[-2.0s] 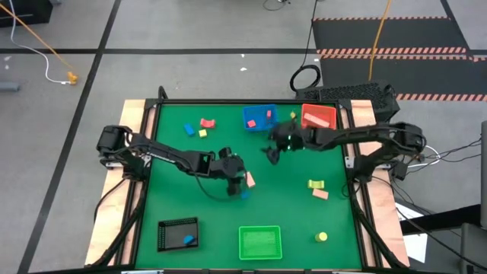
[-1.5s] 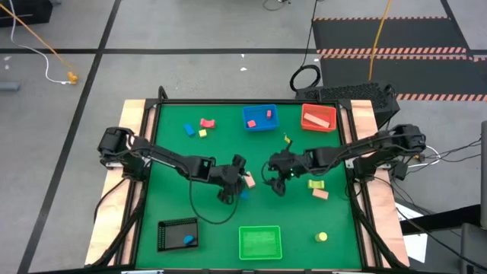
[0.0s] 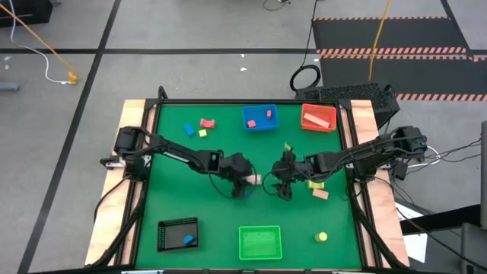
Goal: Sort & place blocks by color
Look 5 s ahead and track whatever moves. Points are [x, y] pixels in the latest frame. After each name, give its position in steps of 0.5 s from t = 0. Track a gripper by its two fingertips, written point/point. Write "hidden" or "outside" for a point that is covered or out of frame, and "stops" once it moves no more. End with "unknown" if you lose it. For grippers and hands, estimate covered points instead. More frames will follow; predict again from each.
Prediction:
peach rectangular block: [252, 180] [256, 179] [259, 178] [257, 179] [254, 182] [257, 181] [273, 157] [297, 127] hidden hidden [311, 116]
robot's left gripper: [251, 178]/[251, 184] [258, 178]/[259, 185] [259, 177]/[259, 184] [256, 179]/[257, 186] [254, 179]/[255, 186] [256, 181]/[256, 189] [256, 173]/[259, 188] [256, 171]/[259, 183] [255, 172]/[258, 183] [236, 170]/[240, 180] [239, 185]/[238, 197]
robot's right gripper: [271, 185]/[273, 171] [257, 185]/[257, 170] [257, 182]/[257, 174] [257, 185]/[257, 175] [259, 188]/[259, 177] [259, 185]/[259, 180] [274, 159]/[276, 154] [307, 120]/[311, 117] [311, 119]/[321, 114] [301, 123]/[312, 117] [283, 141]/[290, 132]

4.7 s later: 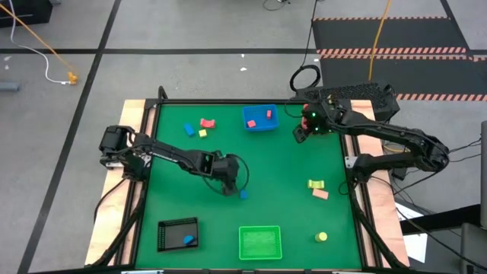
robot's left gripper: [231, 171]/[235, 181] [243, 184]/[242, 196] [245, 188]/[245, 199] [244, 188]/[246, 199] [244, 191]/[246, 197] [247, 186]/[249, 193] [247, 187]/[248, 194] [206, 225]/[206, 232] [176, 234]/[179, 243] [181, 232]/[183, 238] [211, 218]/[212, 225]
robot's right gripper: [293, 129]/[302, 123] [277, 147]/[283, 138] [274, 162]/[278, 152] [274, 167]/[277, 157] [272, 166]/[276, 156] [271, 166]/[274, 158] [271, 178]/[272, 168] [274, 182]/[277, 172] [284, 195]/[287, 185] [291, 195]/[294, 184] [306, 185]/[308, 173]

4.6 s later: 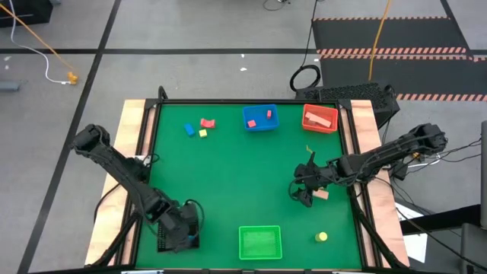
yellow-green arch block: hidden hidden hidden hidden hidden [290, 186] [282, 200] [274, 217] [268, 240] [266, 245] [265, 244]
robot's left gripper: [186, 231]/[188, 238] [215, 214]/[216, 221] [221, 201]/[222, 208] [222, 198]/[223, 205] [223, 198]/[223, 205] [226, 198]/[227, 204] [227, 198]/[227, 205] [228, 198]/[229, 205] [230, 197]/[231, 204] [231, 198]/[231, 205] [229, 202]/[229, 209]
robot's right gripper: [292, 194]/[295, 184] [309, 184]/[311, 172] [311, 182]/[315, 170] [313, 183]/[319, 174] [313, 182]/[315, 178] [290, 185]/[292, 181] [276, 198]/[276, 194] [270, 219]/[269, 215] [262, 243]/[260, 238] [261, 249]/[260, 243] [261, 249]/[259, 240]

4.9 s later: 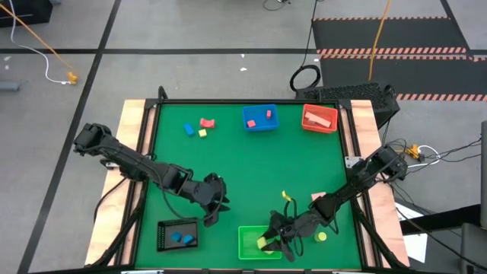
pink arch block: [208, 123] [208, 123] [208, 123] hidden hidden hidden hidden [242, 119] [258, 122] [261, 120] [262, 120]
robot's left gripper: [229, 202]/[230, 209] [228, 186]/[229, 193] [216, 142]/[220, 148] [204, 114]/[209, 117] [211, 122]/[216, 125] [214, 123]/[216, 124] [221, 125]/[223, 125] [249, 119]/[250, 120] [258, 128]/[259, 129] [260, 123]/[261, 124] [262, 125]/[262, 126]
robot's right gripper: [261, 249]/[259, 241] [260, 242]/[256, 229] [267, 200]/[265, 186] [268, 170]/[271, 156] [270, 157]/[275, 145] [271, 154]/[275, 142] [271, 151]/[276, 139] [262, 138]/[267, 124] [262, 129]/[268, 116] [258, 127]/[264, 113] [257, 127]/[261, 117]

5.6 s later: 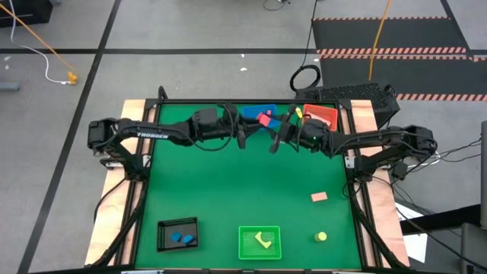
pink arch block: [263, 119] [269, 105] [266, 111] [262, 117] stops
robot's left gripper: [260, 122]/[262, 126] [254, 115]/[258, 122] [245, 123]/[250, 128] [214, 122]/[221, 125] [191, 122]/[200, 122] [188, 129]/[196, 128] [184, 130]/[192, 128] [185, 132]/[192, 131] [192, 130]/[194, 130] [210, 131]/[213, 132] [218, 174]/[219, 175]
robot's right gripper: [260, 120]/[263, 114] [265, 106]/[269, 101] [260, 111]/[263, 107] [258, 113]/[265, 106] [260, 110]/[268, 101] [263, 110]/[271, 100] [264, 113]/[272, 103] [265, 114]/[272, 103] [265, 115]/[272, 105] [261, 123]/[267, 112] [261, 125]/[267, 114]

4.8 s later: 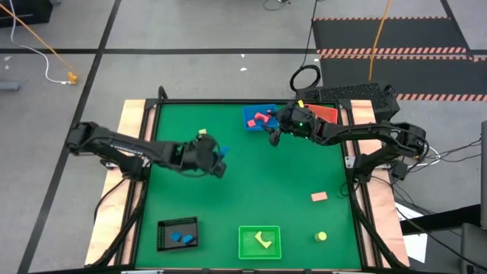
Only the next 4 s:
long blue block: [222, 152] [207, 191] [184, 220] [181, 232] stops
robot's left gripper: [221, 154]/[223, 155] [207, 194]/[209, 195] [179, 228]/[182, 229] [174, 230]/[178, 231] [178, 227]/[181, 229] [195, 181]/[198, 183] [206, 144]/[208, 147] [204, 131]/[207, 133] [204, 132]/[207, 135]

